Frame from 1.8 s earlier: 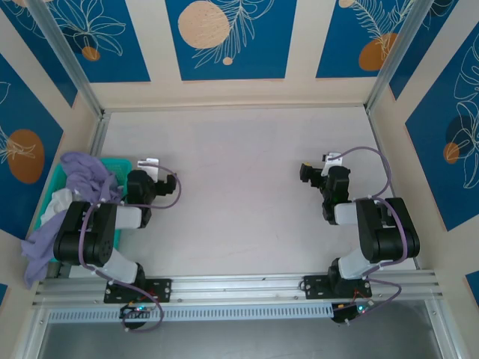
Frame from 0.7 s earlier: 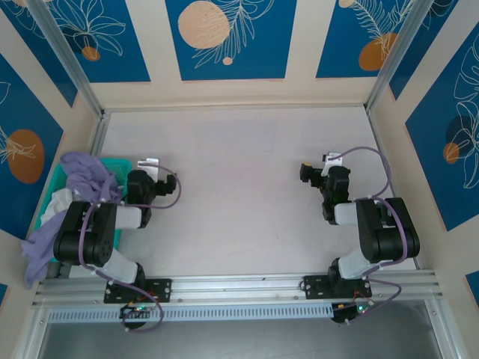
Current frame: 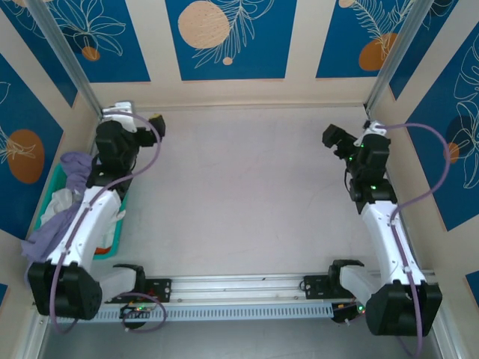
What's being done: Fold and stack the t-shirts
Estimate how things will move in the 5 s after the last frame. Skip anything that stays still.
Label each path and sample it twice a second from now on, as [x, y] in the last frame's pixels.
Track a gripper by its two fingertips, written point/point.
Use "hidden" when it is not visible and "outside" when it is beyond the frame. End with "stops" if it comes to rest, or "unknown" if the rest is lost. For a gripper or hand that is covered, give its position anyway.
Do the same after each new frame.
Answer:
purple t-shirt: [71, 209] [71, 209] [71, 209] [83, 200] [141, 154] [196, 111] [223, 131] [250, 152] [267, 166] [250, 155] [232, 144]
robot's left gripper: [128, 120]/[157, 117] [92, 176]/[115, 155] [92, 204]/[114, 189] [104, 192]/[105, 192] [130, 104]/[130, 103] [213, 56]/[213, 56] [197, 123]/[226, 121] [196, 172]/[216, 163] [200, 184]/[215, 176] [206, 180]/[206, 180] [198, 121]/[198, 121]
robot's right gripper: [332, 128]/[356, 141] [261, 165]/[284, 174] [242, 195]/[267, 197] [236, 199]/[260, 199] [237, 185]/[262, 185] [244, 173]/[271, 174] [286, 168]/[311, 180] [294, 174]/[309, 186] [263, 158]/[278, 167] [271, 161]/[271, 161] [302, 126]/[303, 126]

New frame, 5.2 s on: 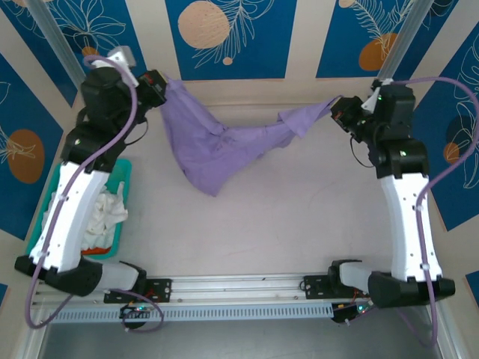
purple t-shirt: [225, 140] [238, 181] [242, 200] [240, 202] [239, 202] [239, 202] [239, 202] [258, 197] [275, 174] [289, 154] [259, 147]
robot's left gripper: [162, 76]/[162, 76] [155, 99]/[155, 99] [161, 180]/[171, 174] [196, 214]/[215, 215] [223, 248]/[236, 264] [227, 245]/[237, 260] [224, 247]/[231, 259] [239, 227]/[239, 227] [206, 111]/[206, 111] [173, 76]/[173, 76] [161, 62]/[162, 62]
robot's right gripper: [336, 105]/[336, 105] [351, 118]/[351, 118] [332, 198]/[332, 199] [331, 204]/[331, 204] [328, 203]/[328, 203] [328, 202]/[328, 202] [328, 201]/[328, 201] [330, 177]/[330, 177] [376, 91]/[376, 91] [435, 52]/[435, 52] [344, 40]/[344, 40]

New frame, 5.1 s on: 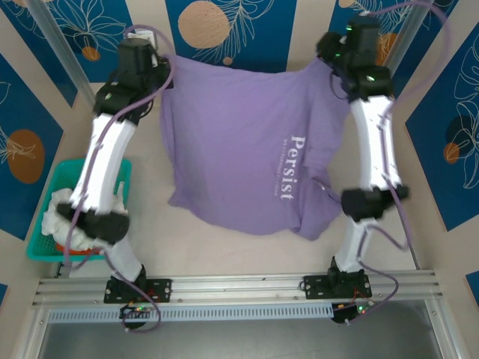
purple t-shirt: [253, 147] [239, 194] [239, 194] [239, 193] [241, 186] [247, 175] [249, 172] [249, 172] [248, 169] [248, 164] [249, 156]
robot's left gripper: [154, 66]/[162, 65] [141, 136]/[166, 130] [167, 176]/[185, 173] [171, 180]/[187, 177] [177, 165]/[192, 161] [180, 141]/[199, 134] [157, 147]/[176, 137] [162, 196]/[177, 188] [171, 194]/[174, 193] [165, 179]/[165, 179] [158, 173]/[158, 173]
robot's right gripper: [326, 41]/[332, 45] [304, 109]/[326, 123] [306, 143]/[315, 148] [302, 134]/[306, 137] [304, 135]/[306, 136] [324, 118]/[331, 129] [309, 130]/[322, 144] [294, 225]/[304, 235] [292, 234]/[298, 239] [299, 208]/[299, 209] [315, 169]/[315, 169]

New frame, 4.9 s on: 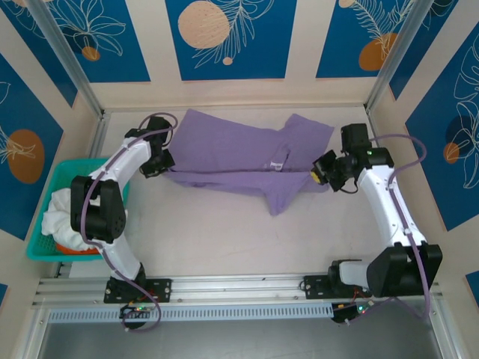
purple t-shirt: [249, 156] [249, 158] [249, 158] [249, 158] [247, 164] [245, 174] [244, 183] [243, 188] [244, 184] [244, 176] [240, 172]
robot's left gripper: [160, 172]/[160, 172] [158, 174]/[158, 174] [161, 175]/[161, 175] [162, 175]/[162, 175] [166, 154]/[166, 154] [157, 174]/[157, 174] [149, 168]/[164, 164] [199, 159]/[209, 159] [194, 156]/[204, 155] [187, 149]/[198, 144] [169, 143]/[191, 133]
robot's right gripper: [313, 176]/[313, 176] [306, 167]/[315, 178] [285, 205]/[292, 212] [280, 208]/[280, 208] [289, 164]/[289, 164] [284, 214]/[284, 214] [291, 196]/[305, 210] [303, 162]/[309, 167] [306, 138]/[311, 143] [304, 112]/[307, 121] [308, 107]/[317, 123]

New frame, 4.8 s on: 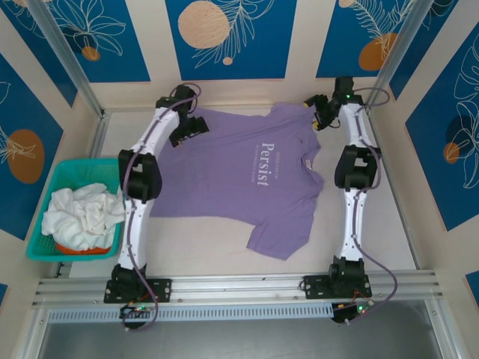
purple t-shirt: [240, 172] [240, 172] [240, 172] [240, 172] [240, 172] [240, 172] [240, 172] [240, 172] [245, 172] [251, 175] [251, 175]
robot's left gripper: [182, 143]/[202, 134] [151, 198]/[169, 192] [147, 210]/[161, 201] [146, 207]/[159, 199] [144, 213]/[155, 206] [144, 214]/[156, 206] [144, 220]/[160, 210] [144, 217]/[163, 207] [155, 205]/[176, 199] [158, 220]/[178, 212] [157, 237]/[172, 227]
robot's right gripper: [305, 106]/[312, 122] [288, 196]/[300, 209] [291, 246]/[302, 256] [295, 252]/[297, 254] [303, 241]/[303, 241] [316, 235]/[316, 235] [308, 228]/[317, 239] [298, 237]/[310, 247] [309, 235]/[309, 235] [332, 230]/[332, 230] [319, 221]/[329, 235]

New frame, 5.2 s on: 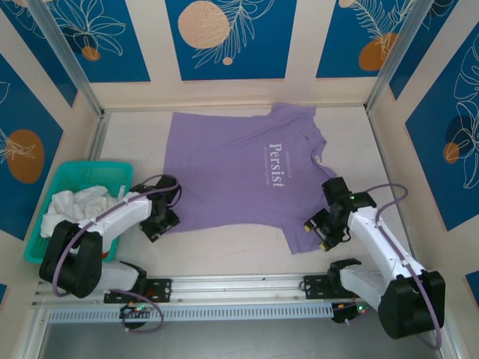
purple t-shirt: [251, 175] [251, 175] [251, 175] [251, 175] [251, 174] [251, 174] [251, 174] [250, 168] [248, 162] [247, 156] [247, 156]
robot's left gripper: [157, 237]/[170, 227] [157, 232]/[167, 226] [159, 226]/[160, 226] [155, 224]/[155, 224] [157, 230]/[166, 226] [162, 234]/[169, 231] [164, 226]/[164, 226] [166, 189]/[166, 189] [155, 177]/[167, 171] [172, 181]/[185, 176] [180, 198]/[195, 196]
robot's right gripper: [310, 231]/[321, 243] [297, 248]/[307, 259] [294, 248]/[295, 249] [300, 245]/[300, 245] [299, 236]/[299, 236] [299, 239]/[299, 239] [300, 236]/[300, 236] [291, 182]/[292, 182] [277, 152]/[286, 156] [306, 180]/[315, 188] [317, 194]/[327, 204]

